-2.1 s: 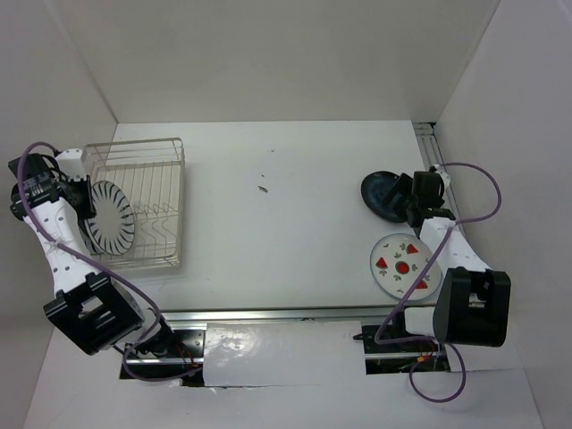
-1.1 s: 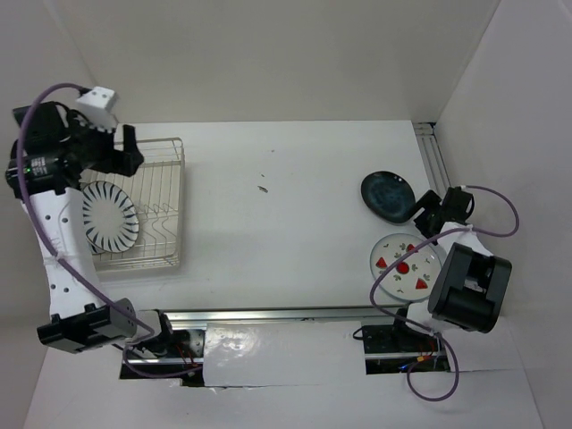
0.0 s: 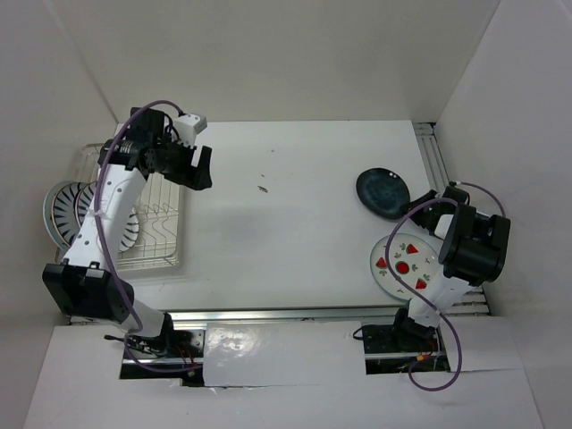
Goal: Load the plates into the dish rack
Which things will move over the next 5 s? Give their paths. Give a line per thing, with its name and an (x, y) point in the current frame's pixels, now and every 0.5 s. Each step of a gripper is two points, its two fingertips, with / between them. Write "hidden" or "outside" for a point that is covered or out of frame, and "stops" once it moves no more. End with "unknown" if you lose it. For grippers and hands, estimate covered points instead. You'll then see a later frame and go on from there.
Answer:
dark teal plate: (383, 193) (369, 191) (329, 182) (285, 178) (265, 179) (205, 163) (113, 155) (98, 193) (110, 205) (111, 208) (121, 218)
robot's left gripper: (187, 174)/(211, 184) (205, 180)/(227, 189) (231, 175)/(249, 182) (244, 179)/(262, 184) (251, 180)/(254, 180) (183, 156)/(187, 156) (86, 161)/(95, 161) (79, 195)/(88, 195) (92, 208)/(99, 208) (94, 210)/(101, 210) (109, 223)/(116, 223)
robot's right gripper: (403, 207)/(404, 209) (391, 203)/(391, 203) (347, 183)/(347, 183) (308, 184)/(308, 184) (295, 182)/(295, 182) (289, 180)/(297, 183) (297, 193)/(314, 195) (301, 204)/(319, 206) (302, 208)/(321, 211) (306, 210)/(327, 213) (325, 211)/(345, 219)

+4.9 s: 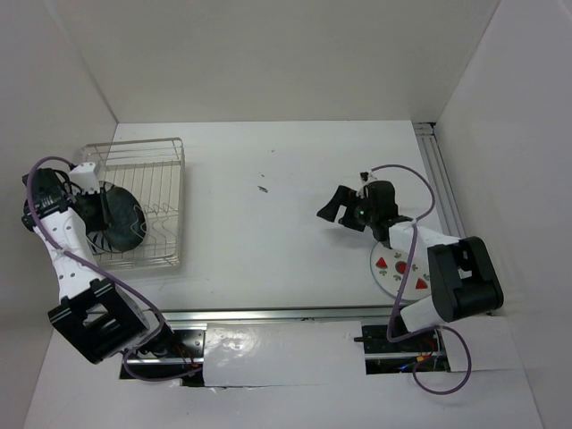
white watermelon-pattern plate: (406, 266) (406, 266) (406, 266) (405, 266) (395, 253) (355, 223) (304, 197) (299, 198) (307, 203) (303, 201) (296, 199)
robot's left gripper: (107, 223)/(113, 222) (103, 223)/(123, 222) (64, 171)/(104, 173) (104, 173)/(139, 180) (106, 182)/(142, 189) (112, 181)/(147, 188) (174, 181)/(201, 190) (203, 182)/(227, 191) (219, 176)/(241, 184) (231, 182)/(252, 188) (236, 187)/(256, 191)
robot's right gripper: (319, 213)/(339, 220) (351, 209)/(371, 223) (383, 220)/(403, 241) (380, 235)/(400, 256) (370, 217)/(388, 232) (321, 203)/(339, 214) (271, 201)/(289, 208) (305, 200)/(324, 209) (330, 197)/(347, 205) (329, 205)/(339, 209) (325, 201)/(325, 201)

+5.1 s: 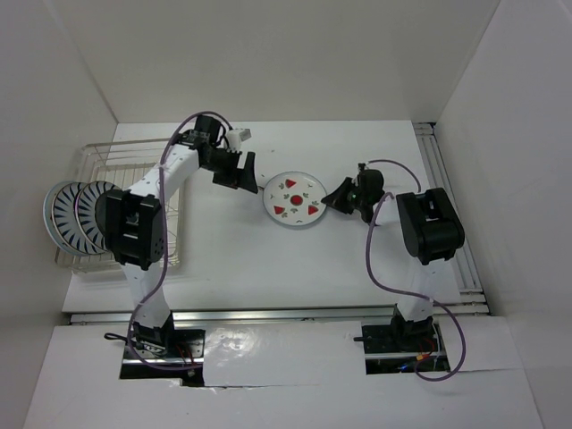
white watermelon-pattern plate: (295, 198) (272, 204) (260, 196) (202, 173) (124, 155) (115, 185) (119, 198) (128, 211) stops
robot's left gripper: (238, 188)/(257, 191) (241, 194)/(260, 196) (247, 187)/(250, 187) (192, 164)/(195, 163) (97, 141)/(102, 141) (95, 176)/(100, 175) (103, 195)/(108, 194) (111, 203)/(116, 203) (111, 205)/(121, 204) (85, 183)/(119, 182) (95, 185)/(132, 184)
robot's right gripper: (323, 201)/(323, 201) (300, 208)/(300, 208) (291, 200)/(291, 200) (276, 176)/(293, 180) (296, 209)/(321, 210) (298, 216)/(323, 218) (298, 218)/(323, 220) (299, 219)/(324, 221) (300, 219)/(325, 221) (300, 219)/(326, 221) (306, 186)/(335, 188)

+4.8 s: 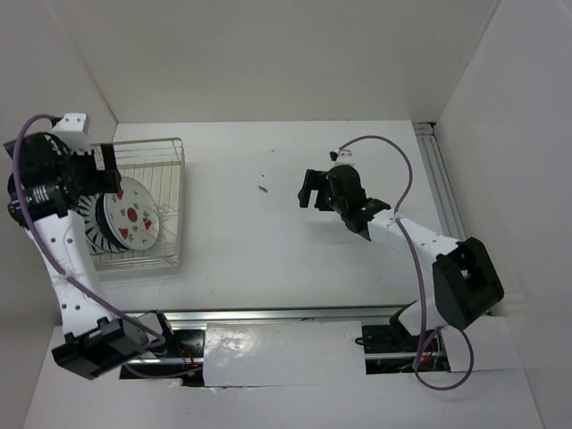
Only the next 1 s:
robot's left gripper: (81, 175)/(119, 175) (103, 185)/(140, 183) (117, 194)/(150, 193)
robot's right gripper: (300, 195)/(327, 196) (325, 171)/(357, 173) (331, 181)/(363, 182)

